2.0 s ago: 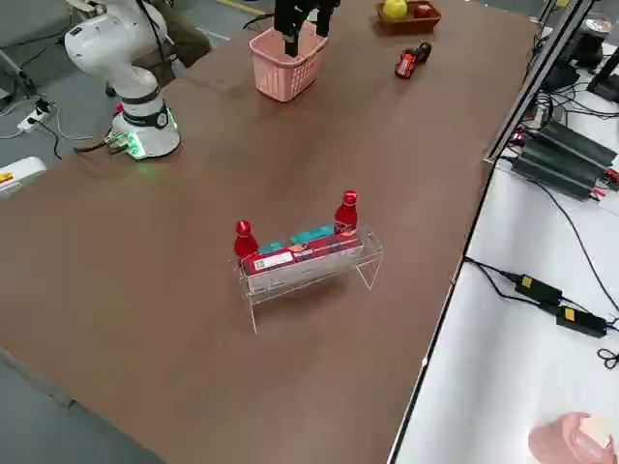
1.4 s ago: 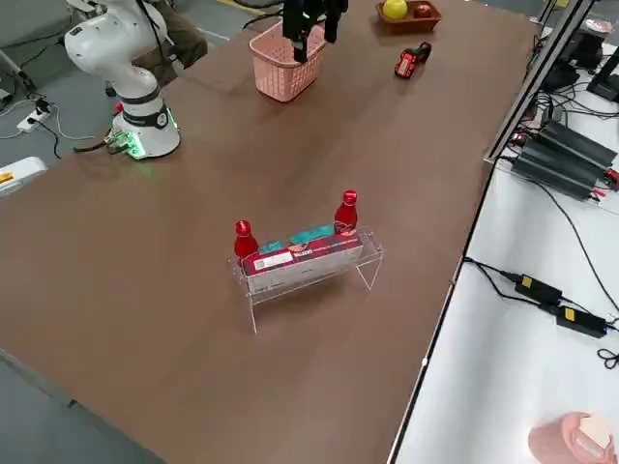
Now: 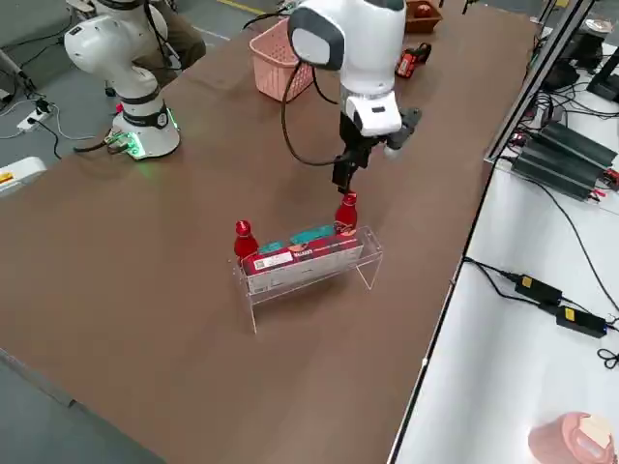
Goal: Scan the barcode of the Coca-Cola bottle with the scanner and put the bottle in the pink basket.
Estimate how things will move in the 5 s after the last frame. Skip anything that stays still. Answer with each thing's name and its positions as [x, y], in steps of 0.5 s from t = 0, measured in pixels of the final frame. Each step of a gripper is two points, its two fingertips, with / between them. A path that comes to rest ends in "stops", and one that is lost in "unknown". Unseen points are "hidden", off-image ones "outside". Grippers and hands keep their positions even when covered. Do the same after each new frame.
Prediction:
red Coca-Cola bottle: [345, 220] [345, 220] [345, 220] [345, 220] [345, 220] [343, 216] [340, 207] [357, 172] [375, 131] [389, 92] [400, 63]
red and black barcode scanner: [412, 60] [412, 60] [412, 60] [412, 60] [413, 60] [413, 60] [413, 60] [414, 59] [416, 55] [419, 46] [423, 39]
left gripper: [342, 190]/[362, 165] [342, 197]/[359, 175] [342, 204]/[357, 184] [343, 207]/[354, 191] [345, 206]/[352, 195] [345, 198]/[350, 190] [343, 185]/[348, 178] [360, 148]/[364, 142] [378, 108]/[382, 102] [391, 71]/[396, 66] [401, 43]/[405, 38]
right gripper: [440, 7]/[464, 14] [431, 21]/[454, 28] [421, 36]/[444, 43] [414, 46]/[435, 53] [408, 50]/[428, 58] [407, 53]/[424, 60] [410, 55]/[422, 60] [411, 54]/[422, 59] [413, 50]/[424, 54] [417, 41]/[429, 46] [421, 33]/[433, 38]

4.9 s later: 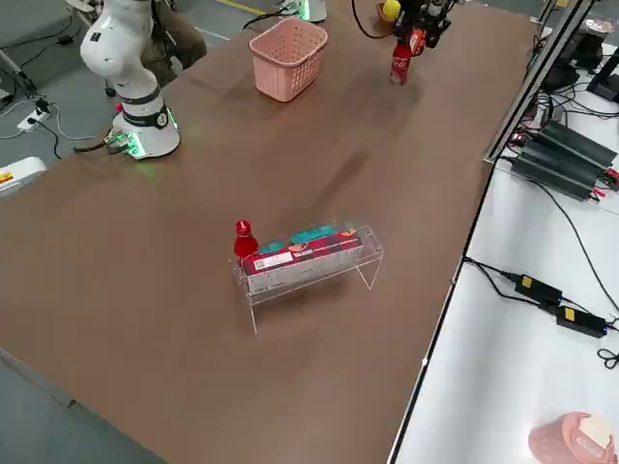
red Coca-Cola bottle: [400, 62] [397, 67] [393, 67] [391, 49] [393, 48] [395, 52] [391, 51] [381, 47] [365, 38] [322, 11] [303, 16]
left gripper: [402, 42]/[406, 37] [396, 50]/[400, 45] [390, 54]/[394, 49] [387, 36]/[391, 32] [388, 36]/[392, 31] [390, 39]/[395, 35] [386, 38]/[391, 33] [378, 33]/[383, 29] [371, 29]/[376, 25] outside [295, 2]/[301, 0]

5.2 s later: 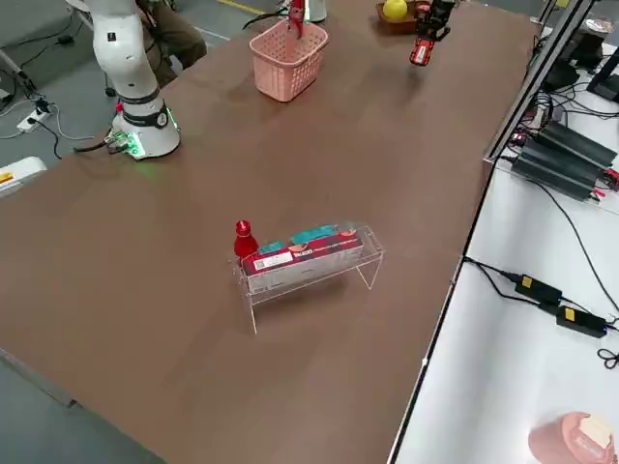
red Coca-Cola bottle: [296, 18] [298, 30] [300, 42] [302, 54] stops
red and black barcode scanner: [424, 48] [421, 52] [418, 55] stops
left gripper: [295, 2]/[301, 0] [297, 14]/[303, 12] [299, 26]/[305, 23] [301, 38]/[307, 35] outside outside outside outside outside [308, 36]/[337, 17] [294, 30]/[327, 12]
right gripper: [420, 40]/[432, 43] [417, 43]/[429, 47] [415, 47]/[427, 52] [412, 51]/[424, 56] [412, 52]/[424, 57] [411, 52]/[425, 57] [411, 52]/[426, 58] outside outside outside outside

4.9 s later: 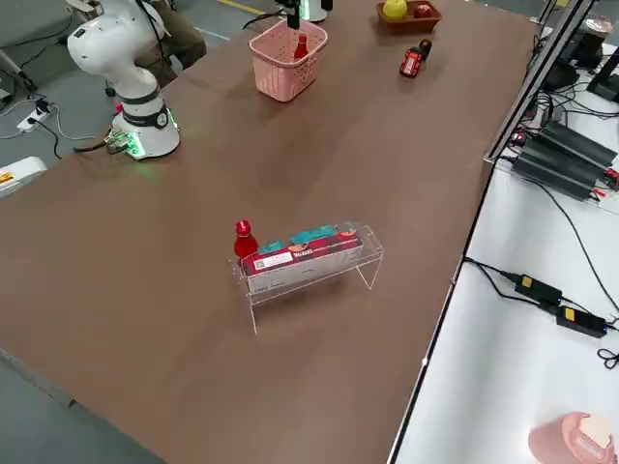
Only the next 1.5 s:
left gripper: [293, 28]/[327, 10] [297, 38]/[328, 19] [300, 49]/[328, 28] [304, 59]/[329, 38]

